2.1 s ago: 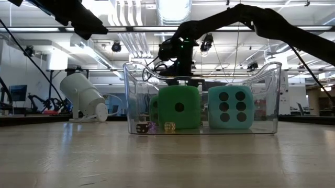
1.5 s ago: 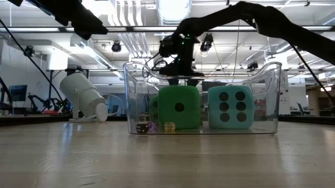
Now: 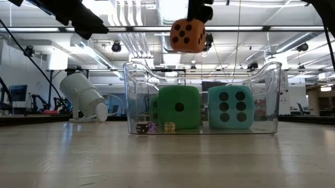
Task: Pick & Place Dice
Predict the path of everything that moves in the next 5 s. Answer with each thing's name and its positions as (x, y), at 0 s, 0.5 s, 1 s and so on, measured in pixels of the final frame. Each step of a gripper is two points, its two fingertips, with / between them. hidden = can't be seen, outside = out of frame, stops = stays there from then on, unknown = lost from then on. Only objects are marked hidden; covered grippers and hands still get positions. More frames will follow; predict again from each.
large orange foam die: (188, 36) (195, 37) (214, 50) (226, 62) (228, 64) stops
robot's left gripper: (108, 32)/(102, 24) (108, 31)/(102, 23) (108, 31)/(102, 24) (109, 29)/(104, 22) (109, 29)/(104, 21) (114, 29)/(110, 23) (113, 31)/(110, 25) stops
robot's right gripper: (190, 22)/(193, 33) (199, 13)/(196, 30) (222, 37)/(217, 51) (234, 45)/(223, 59) (235, 45)/(221, 60) (235, 45)/(222, 60) (235, 45)/(222, 60) (235, 45)/(222, 60) (235, 45)/(221, 60) (234, 45)/(222, 60) (232, 45)/(220, 62)

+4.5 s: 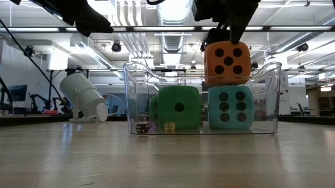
robot's right gripper: (234, 45)/(222, 60) (232, 45)/(220, 62) (231, 32)/(221, 51) (215, 15)/(206, 36) (206, 19)/(198, 34) (180, 10)/(179, 25) (173, 45)/(176, 54) (170, 70)/(172, 75) (164, 90)/(166, 93) (164, 90)/(166, 93) (164, 93)/(167, 96)

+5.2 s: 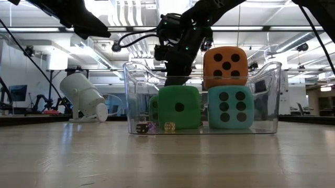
robot's right gripper: (164, 94)/(167, 97) (166, 95)/(168, 98) (168, 99)/(170, 101) (168, 100)/(170, 102) stops

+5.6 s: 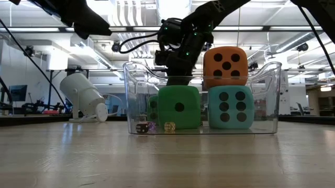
large green foam die showing six: (163, 110) (163, 109) (162, 101) (165, 76) (170, 55) (172, 57) (174, 58) (175, 60) (175, 61) stops
robot's right gripper: (165, 99)/(168, 101) (165, 99)/(167, 101) (164, 94)/(167, 97) (167, 65)/(169, 70) (178, 27)/(179, 37) (185, 12)/(183, 27) (181, 39)/(180, 50) (180, 45)/(179, 55) (182, 48)/(180, 58) stops

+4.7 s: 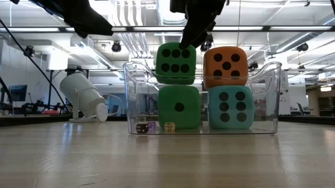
robot's right gripper: (182, 48)/(180, 58) (184, 46)/(181, 57) (184, 46)/(181, 57) (184, 46)/(181, 57) (184, 45)/(181, 58) (183, 45)/(181, 57) (172, 17)/(172, 34) (166, 2)/(173, 17) (185, 38)/(201, 46) (215, 72)/(229, 73) (242, 78)/(252, 80)

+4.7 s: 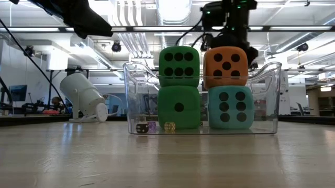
large orange foam die: (226, 68) (226, 68) (218, 68) (211, 67) (202, 67) (185, 66) (167, 65) stops
large green foam die showing six: (179, 67) (179, 67) (171, 67) (163, 67) (153, 67) (137, 66) (121, 66) stops
large green foam die showing one: (179, 108) (179, 108) (171, 108) (163, 108) (153, 108) (135, 108) (118, 108) stops
large light blue foam die: (231, 107) (231, 107) (223, 107) (215, 107) (205, 107) (187, 107) (169, 107) stops
clear plastic bin: (203, 102) (203, 102) (192, 102) (182, 102) (170, 102) (147, 102) (125, 101) stops
small black die: (142, 128) (142, 128) (131, 128) (120, 128) (107, 128) (85, 128) (63, 128) stops
small purple die: (151, 126) (151, 126) (142, 126) (134, 126) (123, 126) (105, 127) (87, 127) stops
small yellow die: (170, 127) (170, 127) (160, 127) (150, 127) (138, 127) (118, 127) (97, 127) stops
small orange die: (143, 126) (143, 126) (132, 127) (122, 127) (109, 127) (89, 127) (68, 128) stops
robot's right gripper: (226, 76)/(239, 79) (251, 80)/(258, 83) (260, 90)/(256, 93) (245, 85)/(242, 90) (239, 91)/(236, 96) (212, 92)/(210, 97) (204, 78)/(203, 84) (209, 90)/(218, 94) (213, 104)/(223, 105) (209, 120)/(218, 118) (211, 125)/(219, 122)

